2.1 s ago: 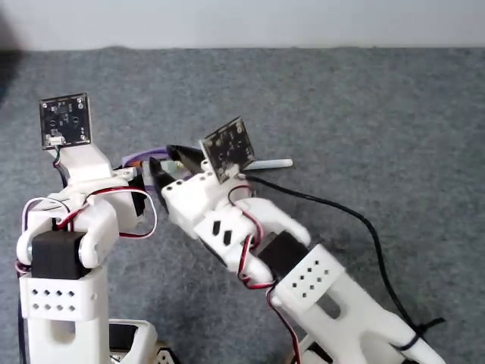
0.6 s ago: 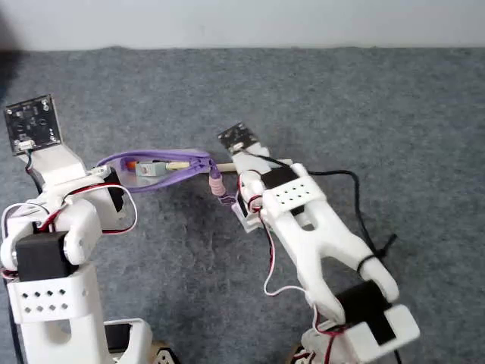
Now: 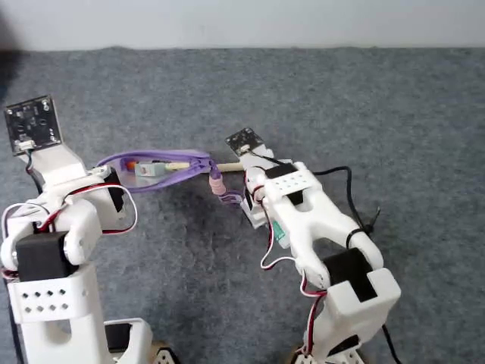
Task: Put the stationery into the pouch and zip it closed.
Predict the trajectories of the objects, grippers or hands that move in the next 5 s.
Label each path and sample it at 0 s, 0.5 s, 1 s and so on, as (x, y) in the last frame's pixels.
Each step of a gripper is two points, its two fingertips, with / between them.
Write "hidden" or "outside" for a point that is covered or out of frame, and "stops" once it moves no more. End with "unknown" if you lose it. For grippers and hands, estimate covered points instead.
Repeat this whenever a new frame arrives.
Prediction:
purple mesh zipper pouch: (155, 170) (162, 170) (167, 168) (167, 168) (167, 168) (168, 170) (169, 163) (170, 156) stops
green and white glue stick: (274, 226) (277, 221) (242, 184) (181, 134) (164, 136) (161, 148) (161, 149) (162, 149) (164, 154) stops
orange-capped pen: (138, 165) (140, 165) (140, 165) (140, 165) (140, 164) (140, 163) (139, 157) (139, 152) hidden hidden hidden
pale yellow pen: (168, 165) (174, 166) (177, 164) (177, 164) (177, 164) (177, 164) (178, 157) (179, 151) stops
pale green rectangular stationery item: (151, 169) (153, 169) (155, 168) (155, 168) (154, 168) (153, 167) (151, 162) (149, 157) stops
left gripper: (102, 170)/(97, 169) (110, 168)/(105, 168) (115, 168)/(111, 168) (115, 168)/(111, 168) (115, 168)/(111, 168) (116, 168)/(112, 167) (119, 162)/(115, 161) (122, 155)/(117, 155) stops
right gripper: (261, 221)/(275, 213) (263, 213)/(277, 205) (225, 177)/(245, 169) (160, 121)/(189, 113) (146, 125)/(172, 118) (149, 152)/(174, 140) (149, 159)/(166, 151) (162, 158)/(169, 154) (228, 144)/(232, 136) (283, 154)/(293, 148) (267, 167)/(277, 152)

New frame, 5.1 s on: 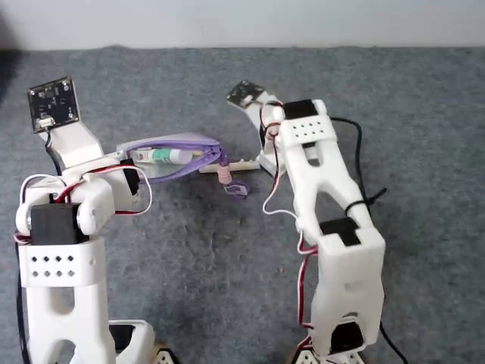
cream and white pen: (246, 165) (246, 165) (256, 165) (293, 178) (294, 179) (295, 179) (289, 186) (285, 192) (278, 205) (254, 201) (223, 167)
right gripper: (264, 169)/(274, 153) (258, 172)/(265, 157) (263, 175)/(269, 166) (297, 187)/(303, 179) (283, 179)/(293, 169) (269, 170)/(283, 160) (264, 171)/(273, 163) (258, 171)/(267, 163) (251, 176)/(260, 170) (234, 167)/(247, 162) (211, 131)/(229, 128)

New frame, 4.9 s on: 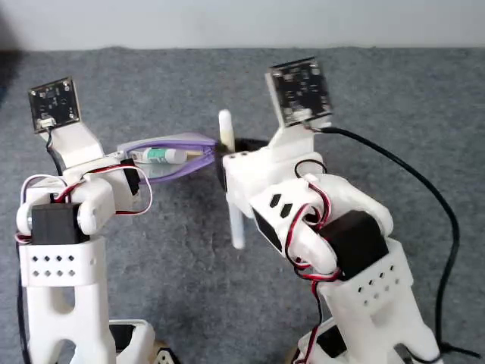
purple mesh zipper pouch: (170, 158) (169, 159) (169, 163) (169, 166) (177, 163) (183, 161) (183, 161) (177, 161) (171, 164) stops
green and white glue stick: (160, 155) (160, 156) (159, 161) (158, 166) (164, 162) (170, 159) (172, 158) (168, 158) (165, 163) stops
cream and white pen: (231, 180) (198, 126) (176, 116) (165, 143) (165, 150) (166, 158) (166, 166) (159, 166) stops
left gripper: (122, 155)/(117, 155) (122, 157)/(118, 156) (123, 160)/(119, 160) (124, 162)/(119, 162) (134, 164)/(129, 162) (142, 165)/(137, 163) (142, 165)/(138, 163) (134, 166)/(130, 164) (130, 173)/(125, 171) (132, 176)/(127, 175) (135, 175)/(130, 174)
right gripper: (217, 144)/(233, 140) (193, 92)/(212, 90) (173, 86)/(192, 84) (164, 119)/(182, 116) (159, 129)/(176, 122) (161, 145)/(177, 134) (193, 157)/(204, 150) (233, 162)/(238, 155) (247, 186)/(255, 176) (245, 197)/(255, 186) (240, 192)/(250, 182)

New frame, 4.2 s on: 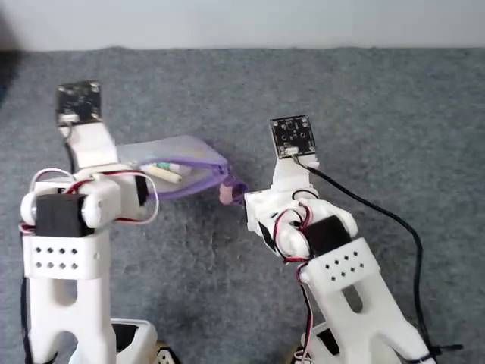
purple mesh zipper pouch: (171, 166) (172, 165) (174, 165) (176, 164) (178, 161) (180, 159) (184, 162) (191, 169) (197, 176) (200, 178) (201, 179)
green and white glue stick: (164, 165) (166, 165) (168, 164) (170, 163) (172, 168) (175, 174) (179, 180) (184, 188) (188, 195) (191, 195) (193, 193)
cream and white pen: (155, 170) (156, 169) (158, 169) (160, 168) (165, 177) (171, 186) (174, 192) (176, 197) (178, 202) (180, 202) (183, 201)
orange-capped pen: (155, 150) (157, 148) (158, 147) (159, 145) (157, 143) (154, 142) (159, 143) (169, 146) (178, 149) (182, 151) (184, 151)
pale yellow pen: (173, 160) (174, 159) (175, 158) (177, 157) (178, 155) (180, 153) (185, 160) (191, 172) (198, 184) stops
pale green rectangular stationery item: hidden hidden hidden hidden hidden (146, 162) (150, 162) (155, 163) (160, 163) stops
left gripper: (130, 177)/(126, 175) (133, 176)/(128, 174) (136, 175)/(131, 174) (139, 174)/(133, 173) (163, 177)/(132, 175) (186, 179)/(131, 177) (191, 180)/(127, 177) (185, 181)/(121, 176) (178, 182)/(115, 175) stops
right gripper: (248, 199)/(258, 189) (243, 195)/(253, 184) (238, 190)/(249, 180) (233, 185)/(244, 175) (239, 173)/(249, 164) (245, 160)/(254, 152) (255, 164)/(263, 157) (266, 177)/(274, 171) (277, 191)/(286, 186) (283, 196)/(292, 192) (288, 200)/(297, 196)

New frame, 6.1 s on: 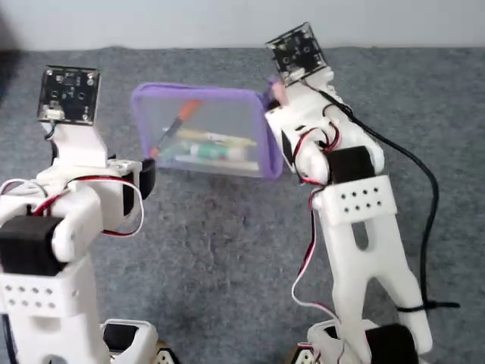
purple mesh zipper pouch: (208, 131) (214, 135) (220, 126) (219, 144) (213, 163) (210, 167) (203, 171) (199, 171) (218, 161) (231, 140) (206, 114)
green and white glue stick: (214, 152) (210, 160) (226, 149) hidden (227, 186) (230, 186) hidden hidden (238, 183) (239, 164) (226, 128)
cream and white pen: (217, 162) (211, 175) (226, 164) (230, 183) (230, 199) (231, 200) hidden hidden (242, 196) (250, 177) (240, 136)
orange-capped pen: (175, 128) (195, 127) (197, 130) (202, 152) (199, 171) (199, 173) hidden hidden (210, 162) (212, 155) (195, 138)
pale yellow pen: (216, 138) (215, 147) (231, 134) hidden hidden hidden hidden hidden (238, 168) (236, 152) (211, 125)
pale green rectangular stationery item: (174, 152) (193, 155) (202, 156) hidden (213, 188) (212, 188) hidden hidden (220, 184) (218, 180) (211, 153)
left gripper: (154, 161)/(112, 156) (183, 167)/(108, 155) (183, 161)/(108, 155) (222, 154)/(153, 155) (209, 163)/(164, 160) (196, 174)/(156, 160) (192, 157)/(167, 145) (192, 162)/(175, 149) (170, 149)/(142, 138) (130, 136)/(89, 130) (115, 156)/(72, 155)
right gripper: (273, 103)/(284, 96) (251, 80)/(264, 69) (242, 58)/(258, 45) (210, 69)/(226, 55) (208, 122)/(222, 112) (214, 133)/(229, 123) (196, 152)/(208, 140) (187, 168)/(200, 155) (216, 126)/(229, 116) (235, 67)/(248, 59) (208, 33)/(221, 24)

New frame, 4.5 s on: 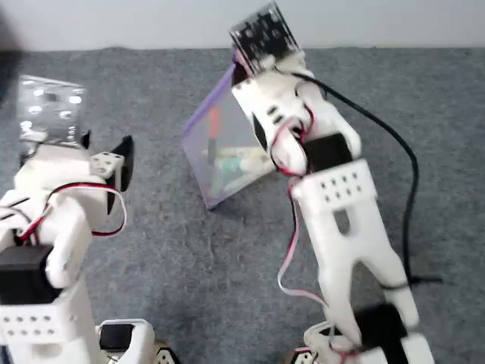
purple mesh zipper pouch: (231, 140) (206, 114) (207, 106) (186, 166) (207, 163) (238, 144) (256, 131) (256, 128) (252, 126) (232, 128) (236, 121)
green and white glue stick: (239, 164) (226, 128) (210, 121) hidden hidden hidden (241, 144) (241, 141) (238, 141) (225, 146) (229, 145)
cream and white pen: (250, 177) (240, 136) (212, 132) (193, 188) (205, 186) (225, 169) (237, 158) (238, 156) (236, 155) (224, 157) (229, 153)
orange-capped pen: (212, 155) (195, 138) hidden hidden hidden hidden (235, 112) (232, 111) (230, 111) hidden hidden
pale yellow pen: (236, 152) (211, 125) hidden hidden hidden hidden (247, 129) (247, 129) (244, 129) (230, 133) (237, 135)
pale green rectangular stationery item: (218, 180) (211, 153) hidden hidden hidden hidden (223, 134) (222, 132) (222, 130) hidden hidden
left gripper: (130, 136)/(89, 130) (115, 156)/(72, 155) (115, 156)/(72, 155) (118, 170)/(75, 169) (118, 174)/(75, 173) stops
right gripper: (235, 67)/(248, 59) (208, 33)/(221, 24) (181, 71)/(192, 61) (172, 129)/(182, 118) (214, 124)/(224, 114) (269, 104)/(279, 95) (301, 90)/(311, 82) (300, 85)/(310, 78) (291, 83)/(302, 75) (252, 88)/(264, 79) (250, 74)/(264, 64)

